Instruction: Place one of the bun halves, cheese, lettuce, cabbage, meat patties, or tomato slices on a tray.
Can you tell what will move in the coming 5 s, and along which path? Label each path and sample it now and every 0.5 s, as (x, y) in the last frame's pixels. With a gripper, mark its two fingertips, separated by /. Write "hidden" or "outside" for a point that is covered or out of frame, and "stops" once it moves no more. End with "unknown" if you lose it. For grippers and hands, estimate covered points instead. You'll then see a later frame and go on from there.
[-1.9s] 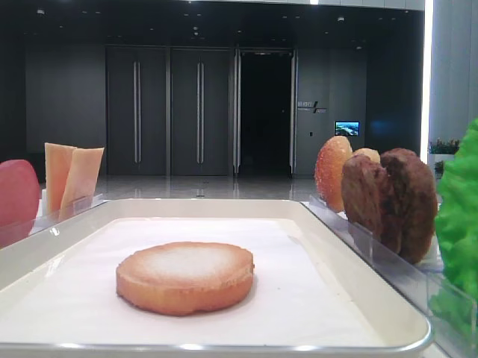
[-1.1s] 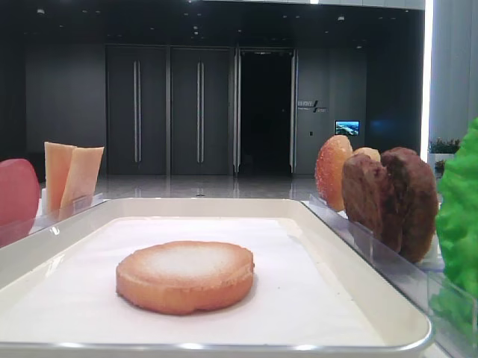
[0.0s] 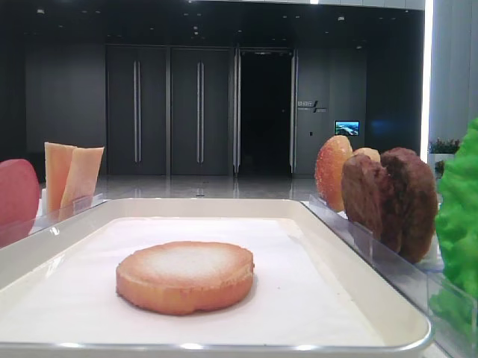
green lettuce leaf: (468, 210) (468, 210) (468, 210) (468, 210) (472, 199) (455, 179) (346, 122) (238, 65) (145, 105) (111, 152) (115, 171)
black robot gripper: outside outside outside outside outside outside outside outside (169, 31)/(182, 46) (138, 82)/(152, 97) (143, 101)/(157, 115)

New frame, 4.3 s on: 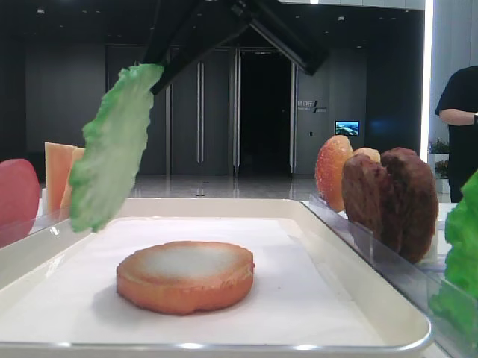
green lettuce leaf: (114, 148) (106, 161) (129, 187) (152, 213) (160, 223) (165, 232) (173, 246) (180, 257) stops
black robot gripper: (140, 77)/(154, 92) (135, 91)/(149, 106) (156, 119)/(171, 130) (177, 148)/(194, 155) (180, 154)/(206, 165) (192, 144)/(232, 159) (229, 116)/(289, 127) (274, 89)/(349, 96) (381, 68)/(436, 75) (468, 60)/(477, 68) outside

